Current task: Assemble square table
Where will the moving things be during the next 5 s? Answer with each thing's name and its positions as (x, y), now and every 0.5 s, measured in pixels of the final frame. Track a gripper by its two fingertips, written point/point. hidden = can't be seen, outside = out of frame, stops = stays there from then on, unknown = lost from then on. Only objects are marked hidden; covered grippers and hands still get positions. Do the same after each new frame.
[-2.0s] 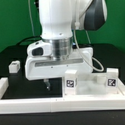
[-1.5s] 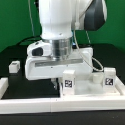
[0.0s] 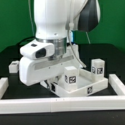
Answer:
white square tabletop: (75, 83) (63, 82) (71, 83) (81, 82) (75, 83) (69, 84) (62, 85) (65, 87) (69, 86) (86, 85) (85, 84)
white table leg: (71, 79) (72, 76) (89, 75) hidden hidden hidden hidden (80, 68) (83, 68) (99, 69) (98, 68)
white table leg: (98, 71) (85, 66) (92, 65) hidden hidden hidden (55, 67) (48, 68) (50, 68) (66, 67) (66, 66)
gripper: (52, 89)/(54, 89) (51, 91)/(52, 90) (66, 92)/(66, 91) (74, 92)/(74, 92) (80, 93)/(79, 92) (92, 92)/(91, 91) (89, 91)/(87, 91) (89, 91)/(87, 90) (89, 90)/(87, 90) (107, 90)/(105, 90) (108, 89)/(107, 89)

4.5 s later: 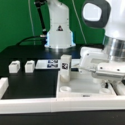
white square tabletop: (86, 85) (85, 84) (85, 87) (84, 87) (83, 87) stops
white table leg: (99, 69) (98, 68) (96, 69) stops
white table leg: (66, 67) (66, 66) (63, 70) stops
gripper: (107, 90)/(105, 90) (108, 89)/(107, 89) (107, 90)/(95, 88) (108, 91)/(88, 87) (107, 76)/(86, 71) (69, 49)/(47, 42) (50, 51)/(32, 43) (41, 53)/(31, 45) (27, 58)/(27, 50) (17, 59)/(27, 53) (12, 59)/(28, 55)

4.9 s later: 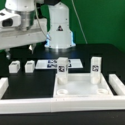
white table leg: (30, 67) (30, 67) (30, 67) (30, 67) (30, 67) (31, 67) (32, 67) (33, 67) (34, 66) (35, 67) (34, 59)
gripper: (11, 59)/(27, 55) (13, 58)/(31, 57) (16, 59)/(34, 58) (16, 61)/(34, 60) (19, 63)/(36, 61) (23, 66)/(39, 64) (26, 67)/(38, 64) (29, 66)/(36, 65) (30, 66)/(37, 65) stops

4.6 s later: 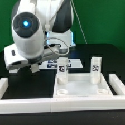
white table leg: (35, 67) (33, 57) (32, 48) (31, 42) (53, 34) (70, 41) (87, 48) (104, 55) (97, 65) (100, 70) (102, 74)
gripper: (30, 67)/(37, 65) (31, 67)/(38, 65) (28, 47)/(36, 45) (27, 40)/(35, 38) (44, 29)/(54, 28) (44, 30)/(55, 29) (79, 36)/(90, 35) (98, 45)/(109, 43) (88, 58)/(98, 57) (94, 60)/(105, 59) (97, 64)/(107, 63)

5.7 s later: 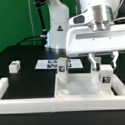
white square tabletop: (83, 87) (85, 87) (85, 87) (85, 87) (85, 87) (85, 87) (85, 87) (85, 87) (87, 87) (92, 87) (92, 87)
white table leg: (96, 69) (96, 69) (96, 69) (96, 69) (96, 69) (96, 69) (96, 69) (96, 69) (98, 69) (103, 69) (103, 69)
white table leg: (63, 70) (63, 70) (63, 70) (63, 70) (63, 70) (63, 70) (63, 70) (63, 70) (65, 70) (70, 70) (70, 70)
white table leg: (106, 79) (107, 79) (107, 79) (107, 79) (107, 79) (107, 79) (107, 79) (107, 79) (107, 79) (111, 79) (115, 80)
gripper: (99, 69)/(110, 69) (101, 69)/(112, 69) (97, 71)/(116, 69) (95, 72)/(118, 70) (97, 68)/(120, 65) (97, 71)/(120, 68) (94, 71)/(117, 68) (94, 74)/(118, 71) (100, 73)/(112, 73) (104, 72)/(114, 74) (111, 70)/(116, 74)

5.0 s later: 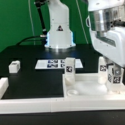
gripper: (111, 70)/(116, 74) (108, 69)/(123, 73) (103, 72)/outside (109, 74)/(124, 75) (109, 74)/(119, 76) (113, 73)/(117, 76) (108, 73)/outside (105, 75)/outside (109, 76)/(124, 76) (110, 75)/(120, 77) (114, 75)/(118, 78)

